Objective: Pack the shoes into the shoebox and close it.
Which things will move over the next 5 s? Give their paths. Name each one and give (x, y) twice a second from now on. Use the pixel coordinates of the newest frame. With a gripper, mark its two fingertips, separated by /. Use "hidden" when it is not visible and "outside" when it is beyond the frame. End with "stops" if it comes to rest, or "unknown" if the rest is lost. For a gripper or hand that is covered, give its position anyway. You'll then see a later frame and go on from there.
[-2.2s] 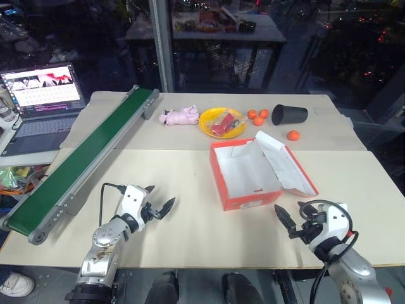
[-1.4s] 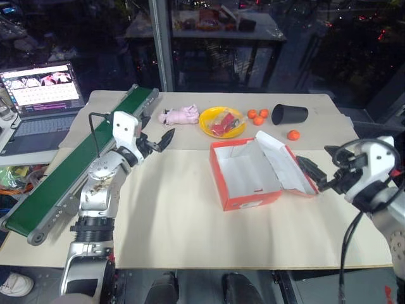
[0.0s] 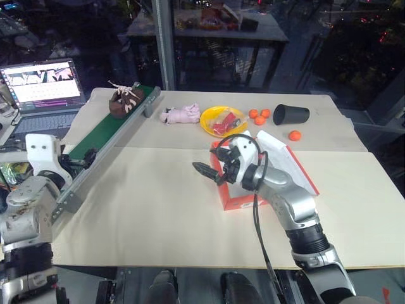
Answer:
brown shoe with pale laces: (126, 102) (108, 120) (89, 138) (105, 131) (177, 92) (231, 82) (243, 90) (251, 110) (260, 141) (258, 164) (255, 170)
left gripper: (68, 146)/(96, 150) (64, 148)/(89, 152) (65, 151)/(89, 156) (92, 138)/(111, 142) (164, 103)/(180, 107) (216, 96)/(232, 102) (222, 99)/(244, 107) (189, 112)/(214, 119) (160, 126)/(182, 131) (161, 122)/(184, 128) (150, 123)/(174, 129)
right gripper: (192, 163)/(210, 150) (197, 164)/(214, 151) (206, 163)/(224, 149) (210, 152)/(229, 140) (227, 109)/(242, 112) (255, 74)/(262, 87) (264, 75)/(268, 84) (264, 96)/(268, 96) (265, 125)/(268, 119) (260, 150)/(263, 145) (245, 154)/(252, 145)

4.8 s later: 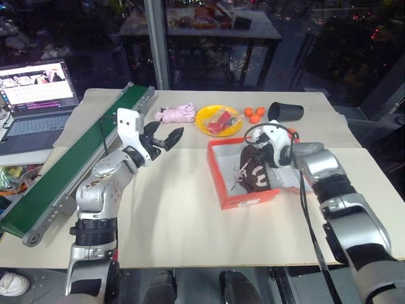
brown shoe with pale laces: hidden hidden hidden (87, 54) (129, 91) (113, 106) (98, 123) (91, 135) (120, 121) (149, 107) (186, 108)
left gripper: (161, 121)/(184, 127) (135, 127)/(159, 131) (109, 134)/(135, 136) (75, 161)/(103, 160) (92, 155)/(119, 153) (80, 152)/(106, 152) (63, 146)/(88, 148) (61, 139)/(84, 142) (99, 125)/(117, 128) (137, 111)/(150, 115) (175, 107)/(189, 113)
right gripper: (253, 158)/(257, 151) (234, 146)/(244, 136) (215, 134)/(232, 121) (199, 170)/(215, 155) (192, 170)/(209, 155) (193, 175)/(208, 159) (193, 182)/(207, 164) (193, 181)/(207, 163) (195, 155)/(210, 143) (197, 129)/(213, 124) (219, 99)/(229, 107)

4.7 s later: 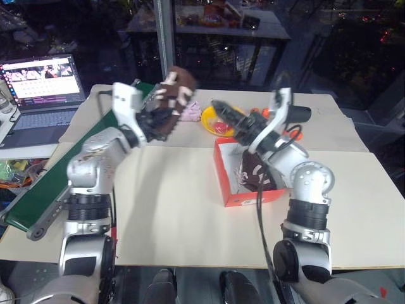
brown shoe with pale laces: (172, 103) (195, 111) (219, 119) (227, 138) (235, 161) (237, 170) (238, 172) (238, 173) (239, 171) (239, 170) (236, 172)
left gripper: (159, 106)/(173, 111) (186, 108)/(200, 115) (212, 109)/(227, 119) (195, 114)/(214, 124) (168, 124)/(187, 131) (157, 129)/(176, 136) (156, 133)/(176, 139) (157, 135)/(177, 141) (163, 133)/(182, 140) (169, 131)/(188, 139) (170, 134)/(188, 144)
right gripper: (213, 102)/(225, 110) (223, 97)/(232, 105) (233, 92)/(239, 101) (231, 111)/(235, 115) (227, 142)/(231, 139) (224, 156)/(228, 150) (225, 157)/(229, 151) (225, 154)/(234, 146) (231, 141)/(243, 133) (241, 138)/(247, 134) (238, 155)/(242, 152)

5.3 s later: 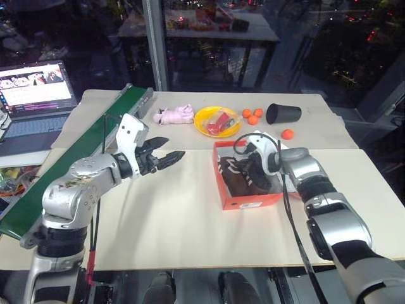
brown shoe with pale laces: (253, 177) (258, 178) (265, 180) (261, 178) (260, 178) (260, 178) hidden hidden hidden hidden hidden
brown shoe with pale laces: (234, 176) (236, 177) (244, 179) (240, 177) (239, 177) (239, 177) hidden hidden hidden hidden hidden
red shoebox with hinged lid: (259, 173) (261, 174) (268, 175) (264, 174) (266, 169) (268, 164) (253, 171) (249, 174) stops
left gripper: (169, 139)/(185, 152) (184, 153)/(196, 170) (207, 157)/(214, 176) (213, 159)/(218, 179) (211, 156)/(216, 175) (209, 153)/(214, 172) (208, 152)/(214, 172) (206, 156)/(213, 175) (205, 157)/(213, 175) (194, 161)/(205, 175) (163, 184)/(178, 196)
right gripper: (237, 165)/(240, 162) (243, 160)/(247, 157) (302, 188)/(306, 186) (303, 220)/(306, 227) (315, 199)/(319, 202) (327, 177)/(332, 176) (277, 185)/(281, 183) (246, 174)/(249, 172) (230, 165)/(233, 163) (290, 163)/(295, 161) (299, 205)/(327, 206)

